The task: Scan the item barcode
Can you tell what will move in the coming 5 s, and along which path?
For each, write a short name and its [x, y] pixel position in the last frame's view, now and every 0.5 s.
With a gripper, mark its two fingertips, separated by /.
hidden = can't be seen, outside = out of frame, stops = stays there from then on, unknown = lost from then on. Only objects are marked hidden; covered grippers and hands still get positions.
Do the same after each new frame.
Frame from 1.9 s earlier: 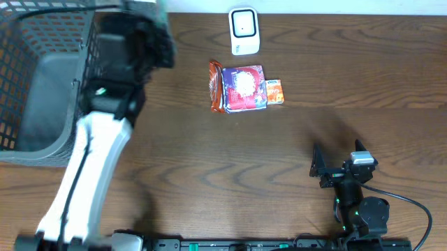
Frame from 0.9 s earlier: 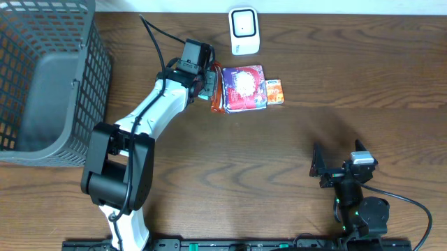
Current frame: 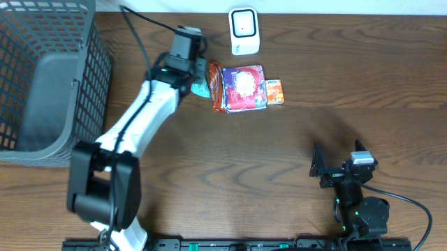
robot's left gripper: [175, 58]/[191, 61] [128, 65]/[130, 65] [115, 74]/[117, 75] [99, 77]/[100, 77] [110, 53]/[119, 55] [167, 72]/[201, 86] [163, 96]/[196, 110] stops
robot's right gripper: [316, 144]/[353, 141] [316, 144]/[353, 141] [316, 144]/[353, 141] [316, 144]/[353, 141] [316, 144]/[353, 141] [316, 144]/[353, 141] [316, 144]/[353, 141] [316, 144]/[353, 141] [316, 144]/[353, 141] [307, 145]/[336, 136] [316, 174]/[337, 140]

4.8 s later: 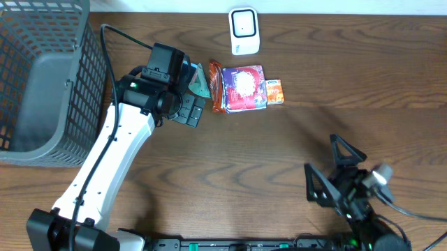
robot's right gripper: [309, 163]/[331, 136] [323, 158]/[355, 127] [303, 106]/[337, 98] [286, 99]/[315, 104] [281, 94]/[309, 99] [285, 76]/[315, 78] [288, 74]/[320, 78] [282, 62]/[312, 65] [271, 77]/[297, 83] [275, 79]/[292, 83] [272, 89]/[283, 92]

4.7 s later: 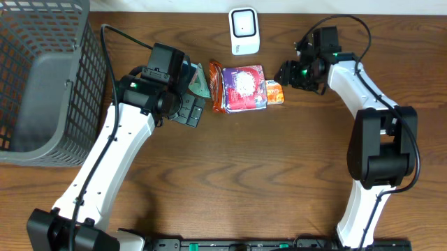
small orange packet: [274, 92] [277, 94] [281, 96] [289, 98] [292, 114] [314, 111] [308, 113] [303, 116] [300, 117] [307, 118] [311, 118]
robot's right gripper: [275, 79]/[290, 83] [274, 93]/[276, 94] [284, 95]/[285, 96] [291, 99]/[291, 99] [295, 114]/[295, 114] [317, 110]/[318, 110] [319, 110]/[320, 110] [298, 118]/[307, 117] [271, 100]/[288, 98] [285, 94]/[303, 93] [299, 103]/[311, 103]

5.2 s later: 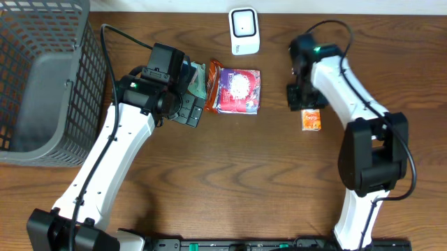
small orange packet: [311, 118] [312, 119] [292, 112] [275, 107] [283, 116] [287, 120] [283, 122] [279, 125] [280, 121] [276, 129] [270, 138]
robot's right gripper: [297, 109]/[312, 109] [306, 120]/[309, 119] [289, 108]/[289, 108] [270, 104]/[270, 104] [291, 115]/[296, 119] [300, 111]/[314, 117] [291, 114]/[304, 119] [282, 121]/[282, 121] [289, 110]/[289, 110] [278, 126]/[278, 126] [271, 134]/[271, 134]

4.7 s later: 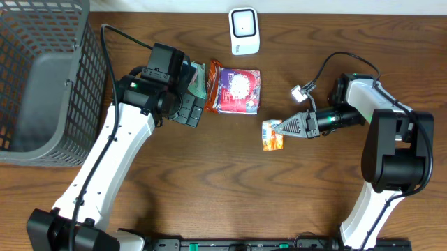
small orange packet: [272, 135] [268, 139] [267, 137] [275, 100] [285, 63] [281, 36] hidden hidden hidden hidden hidden
robot's right gripper: [275, 130]/[275, 130] [271, 134]/[271, 134] [270, 130]/[270, 130] [279, 92]/[279, 92] [290, 55]/[290, 55] [285, 16]/[285, 16] outside [251, 22]/[251, 22] [265, 14]/[265, 14] [372, 32]/[372, 32] [410, 51]/[441, 64]

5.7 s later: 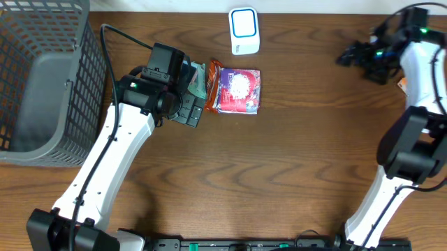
purple and red pack: [238, 91] [238, 91] [238, 91] [242, 91] [265, 86] [277, 104] [282, 113] [287, 117] [298, 110] [309, 102] [316, 98]
robot's right gripper: [332, 62]/[355, 76] [258, 83]/[283, 89] [248, 91]/[274, 97] [248, 102]/[250, 102] [277, 98]/[277, 98] [288, 115]/[288, 115] [291, 121]/[291, 121] [297, 121]/[297, 121] [301, 112]/[301, 112] [336, 91]/[336, 91] [309, 95]/[321, 91]

